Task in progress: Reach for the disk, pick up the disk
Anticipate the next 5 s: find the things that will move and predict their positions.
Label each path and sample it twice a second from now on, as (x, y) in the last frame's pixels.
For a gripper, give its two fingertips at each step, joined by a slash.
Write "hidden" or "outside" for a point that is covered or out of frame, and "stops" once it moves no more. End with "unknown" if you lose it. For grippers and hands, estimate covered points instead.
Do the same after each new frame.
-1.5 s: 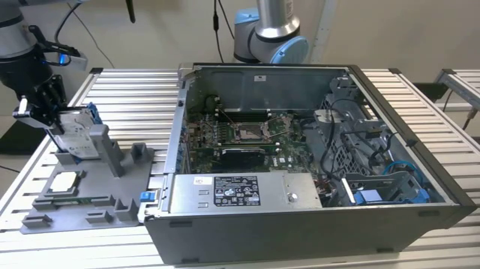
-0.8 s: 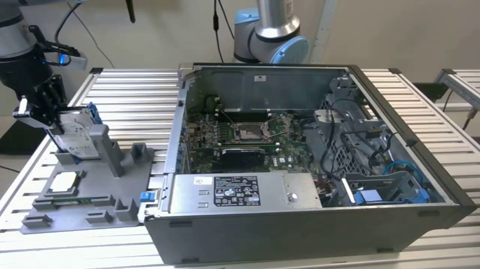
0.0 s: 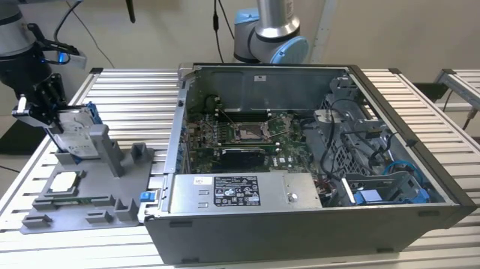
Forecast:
hard disk in blue caddy: (79, 134) (76, 129) (73, 124) (69, 119) (67, 114) (65, 110) (62, 105) (58, 99) (55, 94) (52, 89) (50, 84)
gripper: (62, 130)/(62, 130) (59, 125)/(59, 125) (56, 119)/(56, 119) (52, 114)/(52, 114) (49, 110)/(49, 110) (46, 104)/(46, 104) (42, 99)/(42, 99) (39, 94)/(39, 94) (36, 88)/(36, 88) (33, 83)/(33, 83) (29, 79)/(29, 79)

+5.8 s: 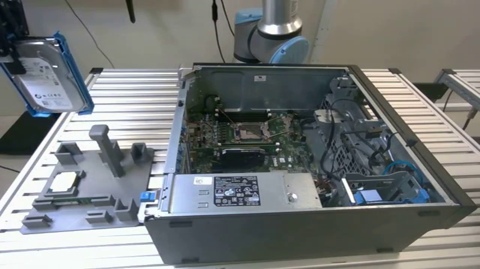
hard disk in blue caddy: (45, 77) (42, 72) (40, 67) (37, 62) (34, 57) (32, 52) (29, 47) (26, 42) (24, 36) (21, 30) (19, 27)
gripper: (24, 71)/(24, 71) (21, 65)/(21, 65) (18, 61)/(18, 61) (14, 55)/(14, 55) (11, 49)/(11, 49) (7, 44)/(7, 44) (4, 39)/(4, 39) (1, 34)/(1, 34) outside outside outside

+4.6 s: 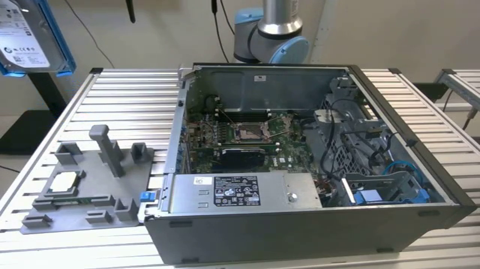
hard disk in blue caddy: (20, 29) (19, 26) (17, 23) (16, 20) (14, 17) (19, 17) (28, 17) (37, 17) (46, 17) (55, 17) (65, 17)
gripper: outside outside outside outside outside outside outside (7, 2)/(7, 2) (17, 3)/(17, 3) (28, 3)/(28, 3) (38, 3)/(38, 3)

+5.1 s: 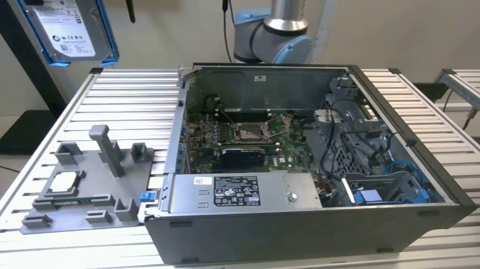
hard disk in blue caddy: (67, 17) (75, 17) (83, 17) (91, 17) (99, 17) (107, 17) (118, 17) (128, 17) (138, 17) (149, 17) (160, 17)
gripper: (41, 3)/(41, 3) (50, 3)/(50, 3) (59, 3)/(59, 3) (67, 3)/(67, 3) (76, 3)/(76, 3) (85, 4)/(85, 4) (96, 4)/(96, 4) (108, 4)/(108, 4) (121, 4)/(121, 4) (132, 4)/(132, 4) (143, 4)/(143, 4)

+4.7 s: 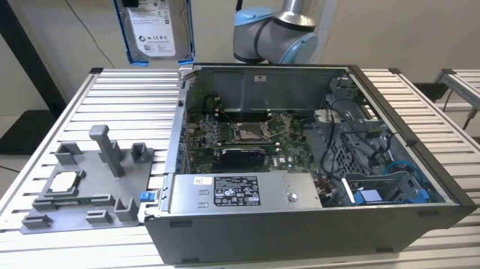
hard disk in blue caddy: (154, 17) (164, 17) (174, 17) (182, 17) (190, 17) (198, 17) (206, 17) (214, 17) (221, 17) (229, 17) (236, 17)
gripper: (137, 4)/(137, 4) (147, 5)/(147, 5) (156, 5)/(156, 5) (165, 5)/(165, 5) (173, 5)/(173, 5) (181, 5)/(181, 5) (189, 5)/(189, 5) (197, 5)/(197, 5) (204, 6)/(204, 6) (212, 6)/(212, 6) (219, 6)/(219, 6)

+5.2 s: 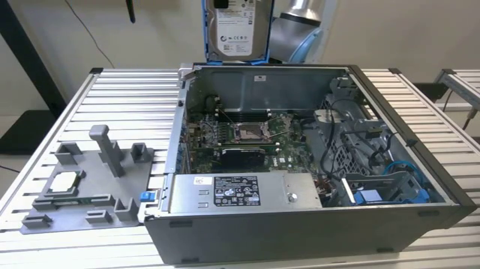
hard disk in blue caddy: (239, 17) (247, 17) (255, 17) (264, 17) (275, 17) (283, 17) (292, 17) (301, 17) (310, 17) (318, 17) (324, 17)
gripper: (222, 6)/(222, 6) (230, 6)/(230, 6) (238, 6)/(238, 6) (247, 6)/(247, 6) (258, 7)/(258, 7) (268, 7)/(268, 7) (278, 7)/(278, 7) (287, 7)/(287, 7) (295, 7)/(295, 7) (303, 7)/(303, 7) (310, 8)/(310, 8)

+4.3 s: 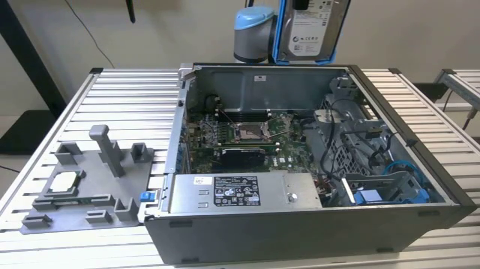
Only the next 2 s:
hard disk in blue caddy: (315, 17) (321, 17) (328, 17) (334, 17) (341, 17)
gripper: (299, 7)/(299, 7) (307, 7)/(307, 7) (315, 8)/(315, 8) (321, 8)/(321, 8) (326, 8)/(326, 8)

